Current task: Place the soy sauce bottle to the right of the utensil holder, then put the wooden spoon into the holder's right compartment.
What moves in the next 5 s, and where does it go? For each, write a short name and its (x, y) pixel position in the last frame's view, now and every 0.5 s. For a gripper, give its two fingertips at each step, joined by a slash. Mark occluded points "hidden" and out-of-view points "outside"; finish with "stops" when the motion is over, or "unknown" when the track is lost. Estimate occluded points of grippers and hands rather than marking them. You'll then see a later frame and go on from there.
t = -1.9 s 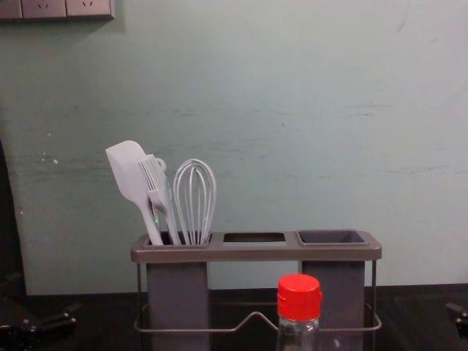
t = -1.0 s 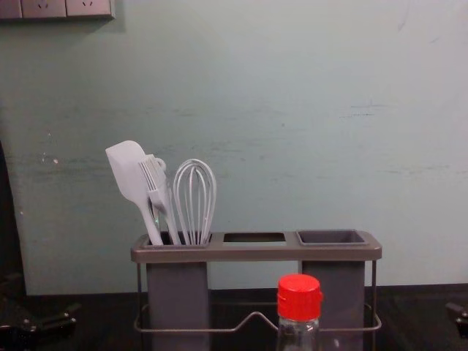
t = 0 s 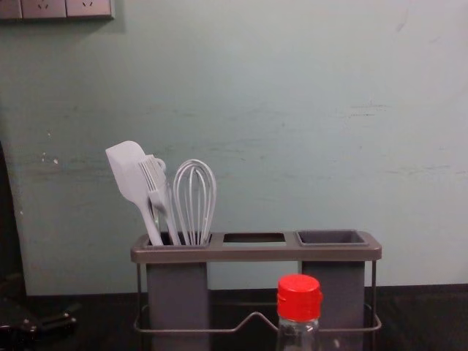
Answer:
soy sauce bottle with red cap: (298, 325) (298, 325) (298, 325) (298, 325) (298, 325) (299, 325) (300, 324) (308, 316) (350, 311) (413, 311) (459, 306)
right gripper: outside (464, 328)/(466, 281) (385, 350)/(401, 299) (301, 345)/(324, 290) (265, 325)/(295, 279) (266, 321)/(296, 281) (271, 314)/(296, 285) (283, 288)/(304, 265) outside outside (466, 229)/(467, 216)

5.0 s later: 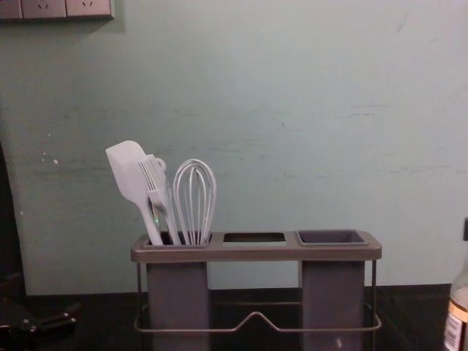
soy sauce bottle with red cap: (459, 306) (443, 292) (427, 292) (420, 294) stops
right gripper: (466, 229)/(467, 216) (429, 230)/(451, 217) (410, 235)/(432, 222) (402, 241)/(424, 228) (402, 243)/(424, 231) (397, 246)/(425, 229) (395, 249)/(428, 227) (422, 189)/(458, 167) (400, 225)/(438, 198) (399, 323)/(439, 299) outside

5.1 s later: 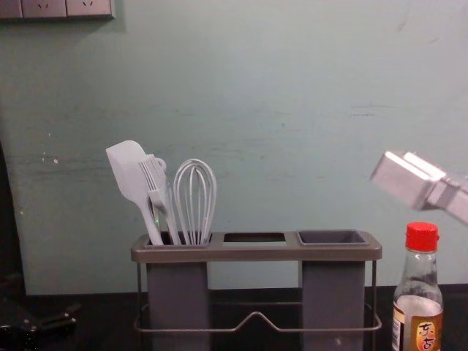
wooden spoon: hidden hidden hidden hidden hidden hidden hidden (342, 347) (382, 254) (392, 153) (360, 99)
right gripper: outside outside outside outside outside outside outside (325, 350)/(344, 350) (315, 203)/(339, 195) (327, 65)/(354, 63) (310, 13)/(340, 12)

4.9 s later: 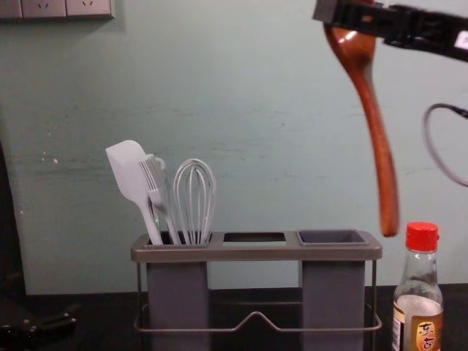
wooden spoon: (367, 98) (332, 101) (317, 114) (319, 143) (320, 172) (323, 199) (328, 214) (328, 221) (328, 229) (309, 238) (309, 238)
right gripper: (316, 9)/(345, 9) (285, 32)/(322, 26) (273, 50)/(312, 42) (276, 82)/(314, 70) (279, 113)/(317, 99) (283, 141)/(321, 125) (290, 159)/(329, 142) (290, 168)/(330, 149) (291, 176)/(331, 156) (289, 178)/(338, 154) (291, 158)/(341, 136)

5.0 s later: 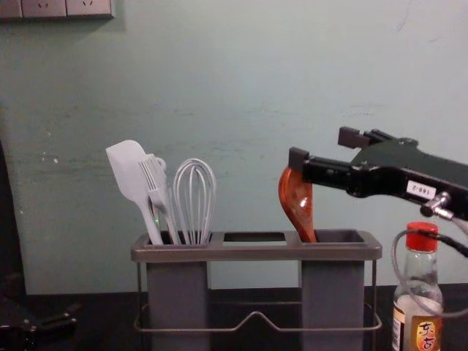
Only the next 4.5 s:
right gripper: (291, 158)/(341, 136) (357, 170)/(390, 150) (422, 182)/(439, 164) (461, 216)/(467, 197) (461, 284)/(467, 260) (453, 295)/(467, 272) (464, 294)/(467, 272) outside outside outside

